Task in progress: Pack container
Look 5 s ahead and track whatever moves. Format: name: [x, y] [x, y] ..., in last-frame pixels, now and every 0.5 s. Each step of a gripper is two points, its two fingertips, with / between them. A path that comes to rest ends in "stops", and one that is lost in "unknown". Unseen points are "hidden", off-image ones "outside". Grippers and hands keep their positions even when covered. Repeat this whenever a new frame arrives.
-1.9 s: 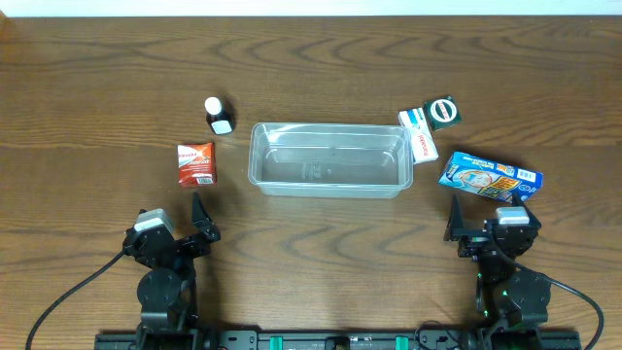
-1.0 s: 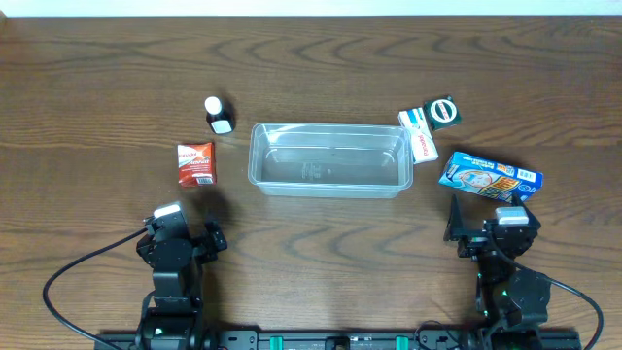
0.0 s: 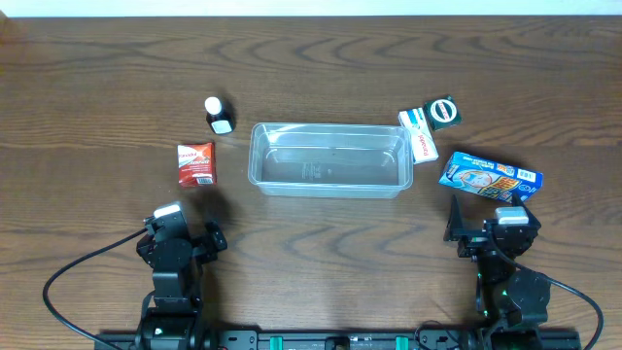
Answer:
robot's left gripper: [160, 224]/[206, 211] [160, 224]/[206, 211] [160, 224]/[206, 211] [160, 224]/[206, 211] [150, 186]/[199, 174] [137, 171]/[190, 163] [136, 176]/[185, 159] [52, 252]/[112, 214] [57, 248]/[117, 213] [64, 211]/[126, 174] [24, 193]/[79, 144]

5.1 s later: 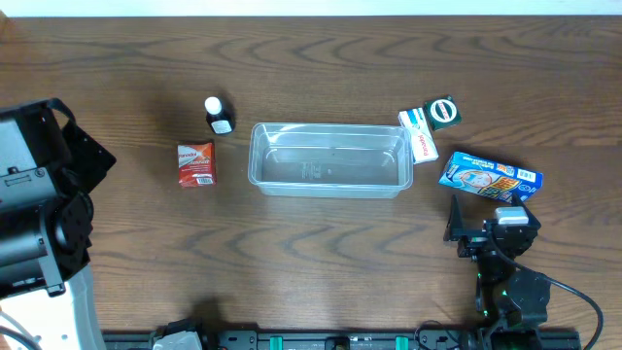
robot's right gripper: [456, 196]/[511, 193] [456, 196]/[511, 193] [456, 196]/[511, 193] [456, 196]/[511, 193] [456, 196]/[511, 193] [469, 182]/[528, 181] [470, 131]/[530, 128] [469, 104]/[530, 99] [469, 141]/[526, 126] [469, 196]/[515, 171] [485, 199]/[521, 168]

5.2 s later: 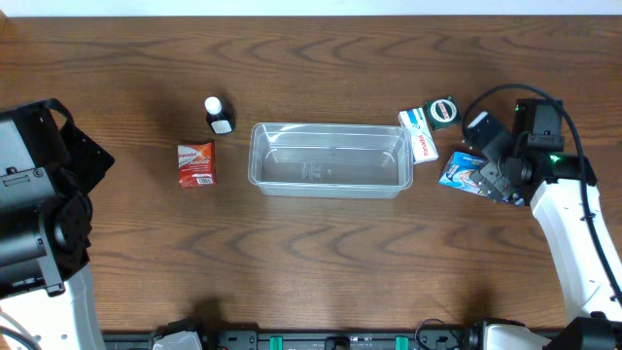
blue cardboard box: [491, 178] [491, 178] [491, 178] [490, 178] [490, 123] [412, 113] [352, 111] [360, 140] [365, 162] [358, 170] [351, 174]
robot's right gripper: [487, 177]/[522, 144] [482, 176]/[512, 147] [475, 180]/[497, 158] [494, 165]/[497, 162] [494, 112]/[494, 112] [419, 52]/[419, 52] [352, 115]/[352, 115] [364, 141]/[364, 141] [363, 156]/[363, 156] [358, 161]/[358, 161] [350, 166]/[350, 166]

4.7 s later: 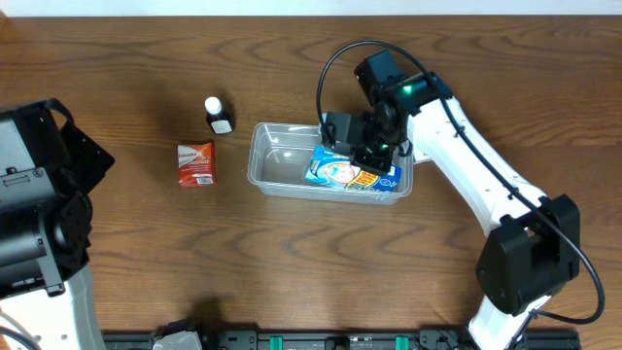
blue cardboard box: [354, 172] [350, 176] [347, 180] [346, 182] [346, 182] [346, 182] [347, 174] [349, 159] [349, 149] stops
clear plastic container: [330, 163] [329, 165] [329, 165] [329, 165] [329, 165] [329, 165] [330, 156] [331, 139] stops
robot's right gripper: [353, 163]/[353, 163] [349, 170]/[350, 165] [347, 174]/[350, 160] [342, 175]/[343, 173] [338, 182]/[338, 182] [331, 192]/[331, 192] [340, 195]/[340, 195] [343, 167]/[343, 167] [339, 151]/[339, 151] [318, 136]/[318, 136] [307, 138]/[307, 138]

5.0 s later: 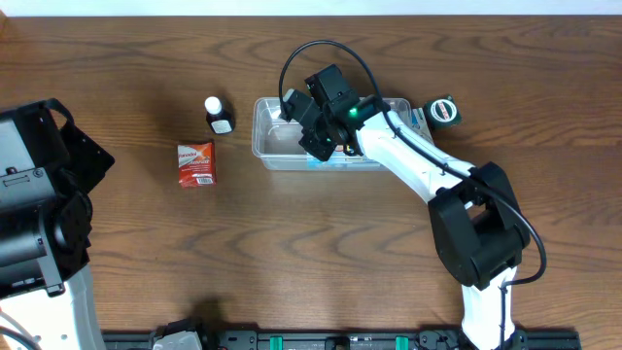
robot's right gripper: [307, 138]/[307, 138] [302, 132]/[302, 132] [303, 137]/[303, 137] [312, 116]/[312, 116] [346, 132]/[346, 132] [336, 157]/[336, 157] [342, 154]/[342, 154] [363, 158]/[363, 158] [342, 117]/[342, 117] [291, 125]/[291, 125] [297, 135]/[297, 135]

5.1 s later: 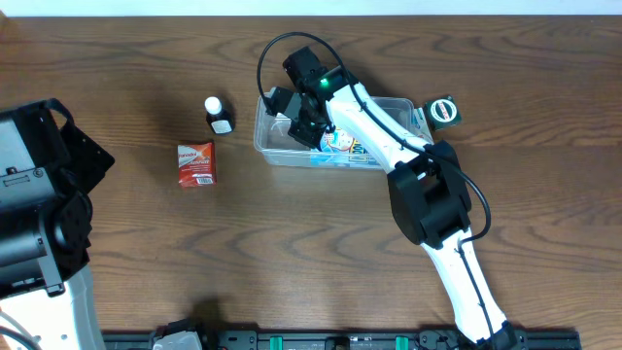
robot's right gripper: [301, 134]/[301, 134] [308, 137]/[308, 137] [317, 115]/[317, 115] [350, 58]/[366, 46] [416, 65]/[418, 64] [322, 107]/[322, 107] [304, 154]/[304, 154] [314, 113]/[317, 110] [421, 82]/[425, 81] [413, 63]/[413, 63] [386, 82]/[386, 82]

